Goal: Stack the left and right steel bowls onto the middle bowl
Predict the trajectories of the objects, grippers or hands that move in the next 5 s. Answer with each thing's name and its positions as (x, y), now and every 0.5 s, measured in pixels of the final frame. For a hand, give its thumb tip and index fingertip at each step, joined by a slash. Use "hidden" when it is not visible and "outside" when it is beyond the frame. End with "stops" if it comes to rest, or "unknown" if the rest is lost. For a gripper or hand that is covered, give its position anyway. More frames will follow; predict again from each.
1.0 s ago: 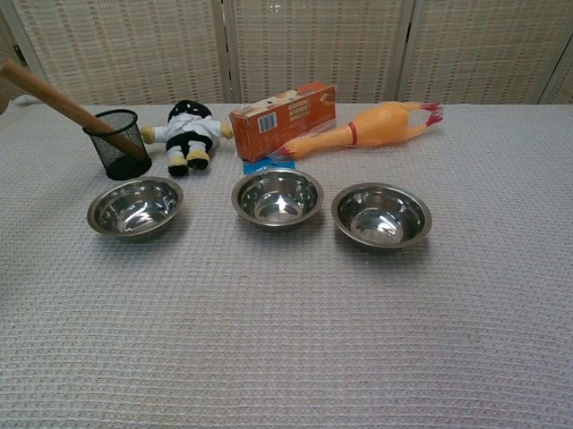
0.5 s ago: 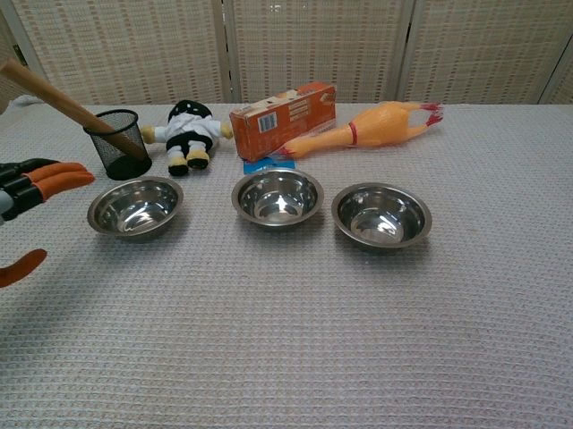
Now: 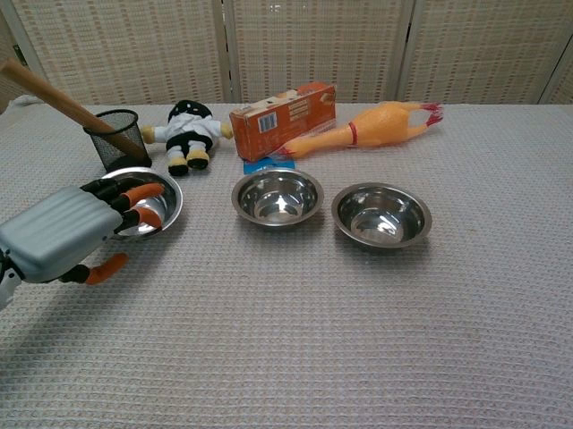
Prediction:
steel bowl: (137, 204) (142, 202) (153, 178) (215, 170) (264, 189) (280, 199) stops
steel bowl: (381, 217) (381, 217) (381, 217) (381, 217) (381, 217) (381, 217) (381, 217) (381, 217) (385, 181) (287, 158) (277, 198)
left robot hand: (125, 257)/(159, 224) (122, 231)/(130, 220) (125, 197)/(128, 191) (184, 187)/(188, 182) (239, 202)/(270, 161) (207, 217)/(252, 153) outside outside outside outside outside
right robot hand: outside outside outside outside outside outside (454, 262)/(426, 222) (408, 258)/(397, 239) (389, 228)/(395, 221) (296, 205)/(301, 196) (295, 214)/(253, 150)

